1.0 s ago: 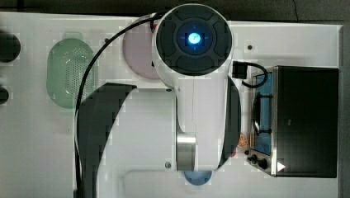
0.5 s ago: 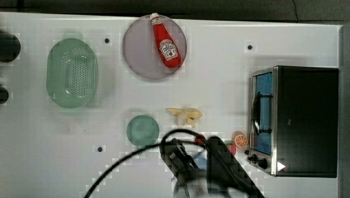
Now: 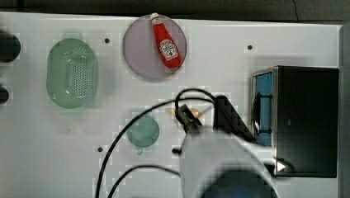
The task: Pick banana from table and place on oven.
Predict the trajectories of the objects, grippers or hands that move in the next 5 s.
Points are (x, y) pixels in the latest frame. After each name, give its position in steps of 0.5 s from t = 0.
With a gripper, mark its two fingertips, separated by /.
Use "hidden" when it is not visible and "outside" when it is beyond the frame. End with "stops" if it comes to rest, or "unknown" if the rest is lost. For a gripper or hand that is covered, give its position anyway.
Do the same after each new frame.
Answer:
peeled yellow toy banana: (185, 115) (185, 115) (185, 115) (187, 116) (188, 115) (189, 113) (217, 112) (256, 112) (295, 111) (299, 113) (296, 115)
gripper: (209, 150)/(188, 117) (195, 134)/(181, 111) (195, 125)/(182, 105) (194, 126)/(182, 108) (191, 121)/(185, 112) (194, 120)/(189, 112) (197, 111)/(189, 99) (226, 111)/(218, 98) (302, 119)/(294, 107) (326, 132)/(318, 121) (324, 134)/(309, 116)

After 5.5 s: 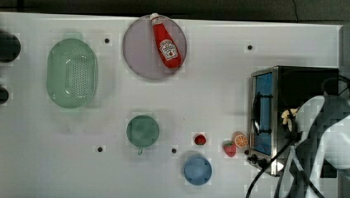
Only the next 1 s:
gripper: (327, 135)/(306, 112) (309, 135)/(283, 108) (213, 118)/(187, 85)

